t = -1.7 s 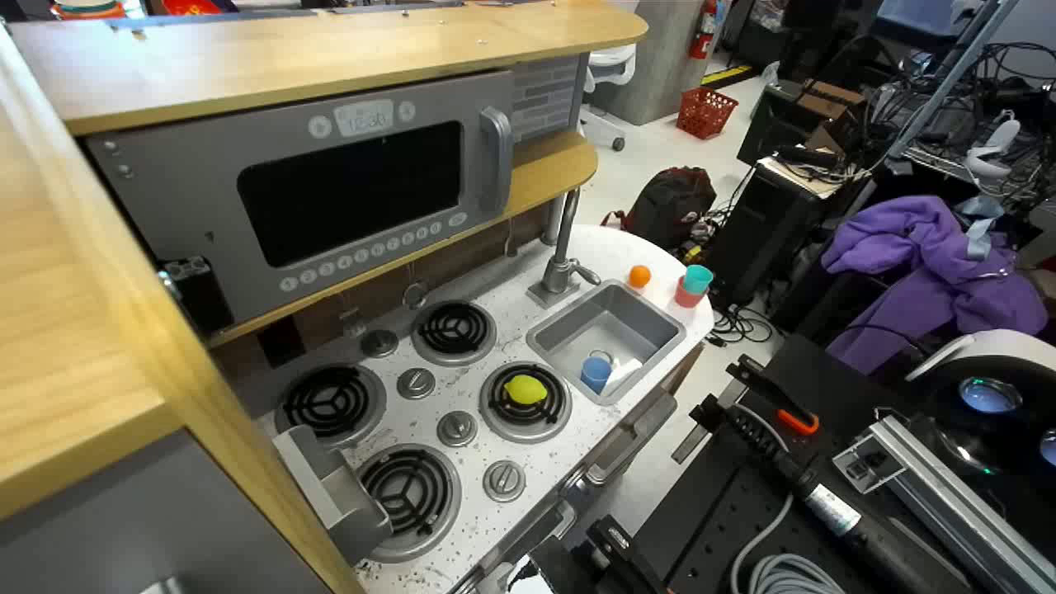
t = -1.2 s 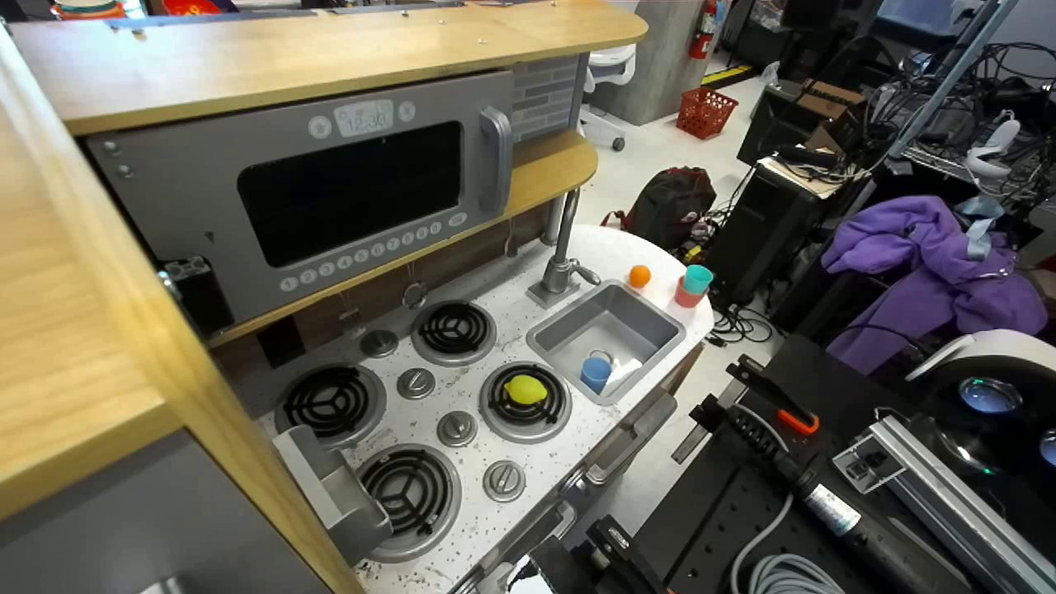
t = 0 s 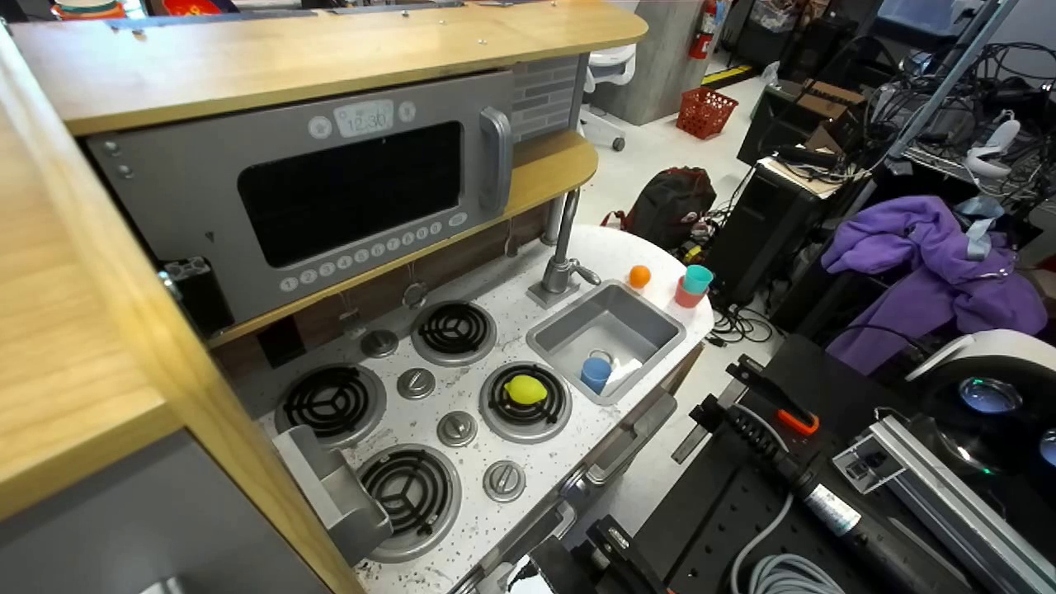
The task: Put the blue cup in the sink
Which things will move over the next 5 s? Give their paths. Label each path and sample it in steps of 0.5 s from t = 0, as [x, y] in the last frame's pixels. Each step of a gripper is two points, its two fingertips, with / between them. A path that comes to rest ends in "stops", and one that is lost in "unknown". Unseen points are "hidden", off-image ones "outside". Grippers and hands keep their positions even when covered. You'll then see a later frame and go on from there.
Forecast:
gripper: outside [793, 19]/[753, 26] [758, 116]/[720, 131] [755, 165]/[718, 180] [740, 204]/[705, 217] [728, 232]/[693, 245] [722, 251]/[688, 265] [721, 263]/[688, 279] [715, 271]/[685, 290] [707, 276]/[681, 296] [695, 284]/[685, 292]

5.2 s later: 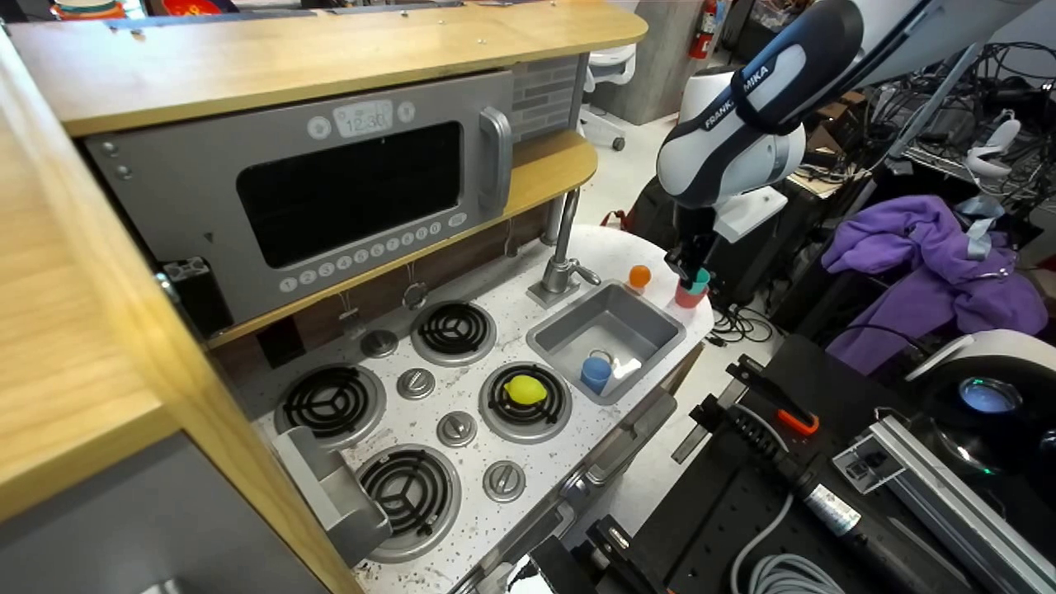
teal plastic cup: [695, 285] [700, 281] [705, 277] [704, 278] [675, 299] [652, 316] [643, 324] [636, 330] [627, 333] stops
gripper: [691, 284]/[688, 286] [697, 271]/[696, 272] [715, 266]/[715, 266] [701, 272]/[701, 273] [667, 297]/[667, 297] [651, 317]/[651, 318] [639, 324]/[639, 325] [637, 329]/[636, 330] [622, 333]/[621, 334] [625, 327]/[616, 336] [645, 311]/[622, 333]

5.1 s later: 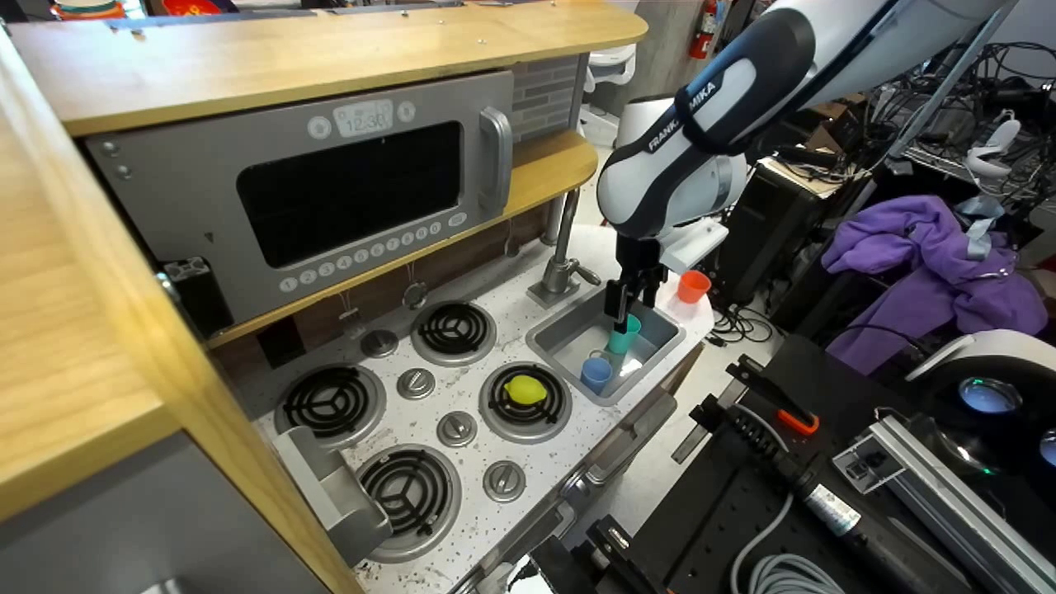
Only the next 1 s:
gripper: [649, 306]/[623, 329] [677, 269]/[646, 286] [721, 218]/[687, 232]

